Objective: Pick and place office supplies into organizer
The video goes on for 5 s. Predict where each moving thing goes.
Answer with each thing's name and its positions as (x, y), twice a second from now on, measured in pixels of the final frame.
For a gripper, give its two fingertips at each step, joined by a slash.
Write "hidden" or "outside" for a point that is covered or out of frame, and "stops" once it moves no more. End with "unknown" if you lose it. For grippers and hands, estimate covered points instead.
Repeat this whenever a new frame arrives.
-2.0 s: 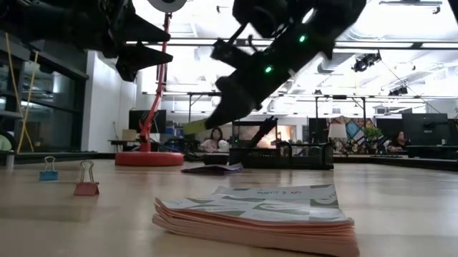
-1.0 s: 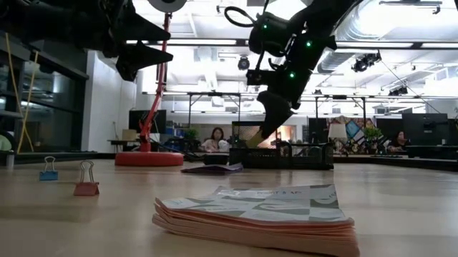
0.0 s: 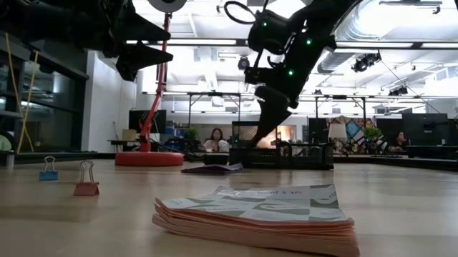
robot's right gripper: (258, 138)/(262, 136) (267, 137)/(267, 137) (200, 63)/(199, 76) (136, 129)/(148, 127) (123, 138)/(141, 143) (125, 141)/(145, 146) (73, 185)/(105, 181) (51, 198)/(85, 191) (65, 198)/(78, 194) (80, 188)/(81, 187) (180, 117)/(180, 117)

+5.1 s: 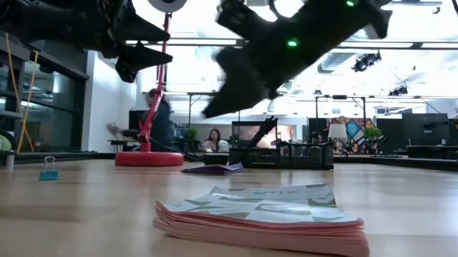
robot's right gripper: (205, 114)/(205, 114) (252, 128)/(252, 128) (251, 129)/(251, 129) (251, 131)/(254, 131) (232, 115)/(237, 117) (183, 120)/(187, 124) (137, 149)/(142, 152) (117, 164)/(123, 164) (116, 165)/(116, 165) (105, 150)/(116, 151) (100, 155)/(116, 156)

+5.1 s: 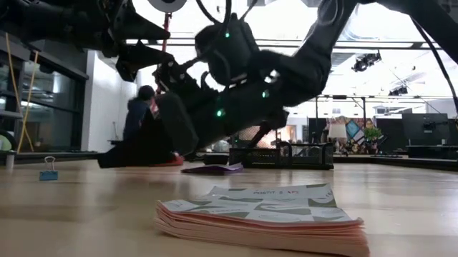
robot's left gripper: (174, 57)/(175, 44) (174, 58)/(175, 44) (174, 59)/(175, 45) (174, 61)/(174, 48) (173, 61)/(174, 49) (173, 62)/(174, 50) (173, 63)/(174, 51) (173, 63)/(174, 51) (172, 66)/(174, 54) stops
robot's right gripper: (99, 163)/(115, 162) (69, 177)/(90, 176) (53, 187)/(77, 183) (160, 131)/(170, 133) (273, 97)/(267, 112) (291, 61)/(292, 76) (319, 75)/(316, 92) (263, 131)/(265, 137) (285, 98)/(284, 126) (287, 139)/(282, 169) (235, 170)/(255, 182)

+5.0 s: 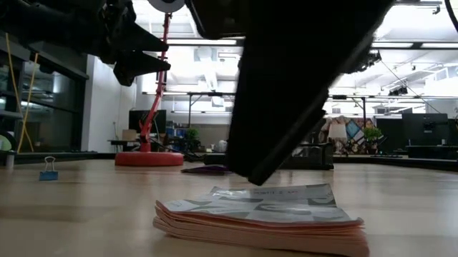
pink sticky note pad: (263, 218) (263, 218) (262, 219) (261, 220) (261, 216) (262, 212) (263, 208) (267, 203) (266, 199) stops
robot's right gripper: (235, 170)/(255, 182) (226, 209)/(260, 196) (227, 212)/(260, 198) (241, 226)/(260, 195) (233, 191)/(257, 168) (214, 200)/(253, 178) (227, 227)/(257, 182) (250, 201)/(270, 166) (252, 205)/(270, 172) (260, 251)/(277, 212) (257, 252)/(284, 214)

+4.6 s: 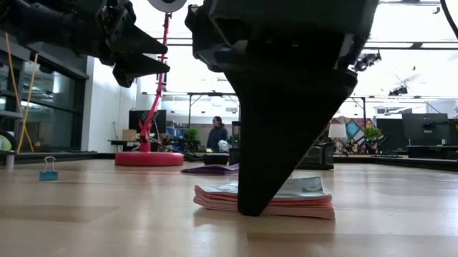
pink sticky note pad: (266, 198) (263, 198) (263, 198) (263, 198) (263, 198) (263, 187) (264, 159) (315, 138) (321, 82) (316, 35) (300, 43)
robot's right gripper: (258, 252)/(279, 213) (255, 251)/(284, 214) outside/(289, 219) outside/(285, 217) outside/(289, 213) outside/(292, 217) outside/(289, 222) (286, 208)/(294, 181) (326, 143)/(328, 122) (309, 52)/(317, 51) (274, 63)/(281, 72)

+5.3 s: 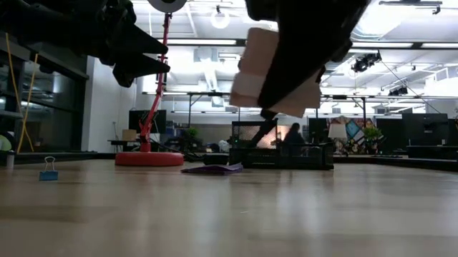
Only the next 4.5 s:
pink sticky note pad: (278, 74) (297, 94) (310, 110) (307, 123) (306, 133) (308, 161) stops
robot's right gripper: (260, 106)/(263, 117) (300, 121)/(299, 127) (307, 132)/(308, 131) (301, 134)/(302, 135) (303, 151)/(302, 152) (297, 149)/(298, 150) (308, 147)/(307, 151) (273, 120)/(280, 131) (201, 131)/(227, 153) (170, 151)/(192, 143)

